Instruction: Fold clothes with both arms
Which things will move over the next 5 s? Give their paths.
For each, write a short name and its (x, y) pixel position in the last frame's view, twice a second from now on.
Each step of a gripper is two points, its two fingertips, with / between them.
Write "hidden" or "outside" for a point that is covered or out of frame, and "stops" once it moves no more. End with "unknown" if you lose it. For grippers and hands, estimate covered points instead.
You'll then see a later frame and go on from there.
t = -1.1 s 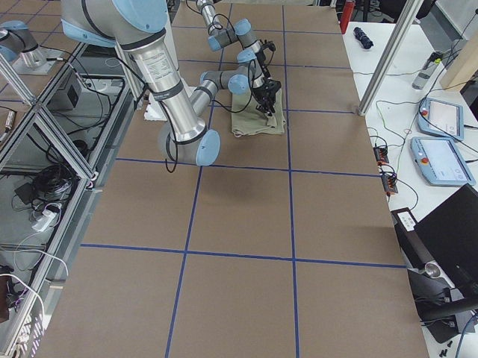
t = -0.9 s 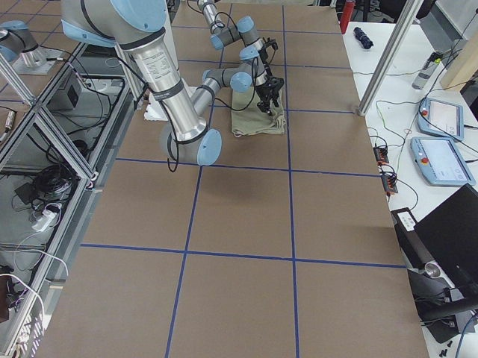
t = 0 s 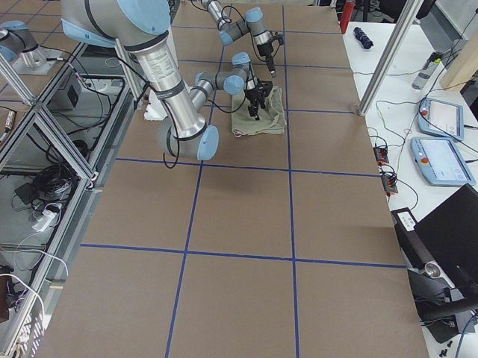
robot's left gripper: (274, 73)/(275, 78) (274, 73)/(275, 78) (274, 74)/(274, 79) (269, 81)/(269, 88) (271, 90)/(271, 97) (284, 83)/(285, 91) (295, 71)/(295, 80) (298, 36)/(294, 45) outside/(292, 4) outside outside
robot's right gripper: (263, 109)/(258, 120) (283, 120)/(278, 130) (299, 127)/(295, 137) (298, 115)/(295, 128) (298, 115)/(295, 127) (298, 116)/(294, 128) (296, 118)/(293, 131) (296, 128)/(298, 141) (293, 165)/(300, 183) (262, 213)/(263, 238) (252, 223)/(251, 248)

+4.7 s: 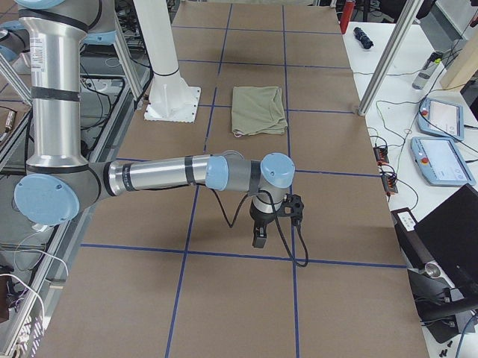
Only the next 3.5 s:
robot's right gripper: (256, 219)/(255, 244) (251, 223)/(250, 249) (250, 224)/(249, 249) (251, 224)/(250, 249) (253, 223)/(252, 248) (255, 219)/(255, 244) (258, 212)/(258, 236) (259, 209)/(259, 234)

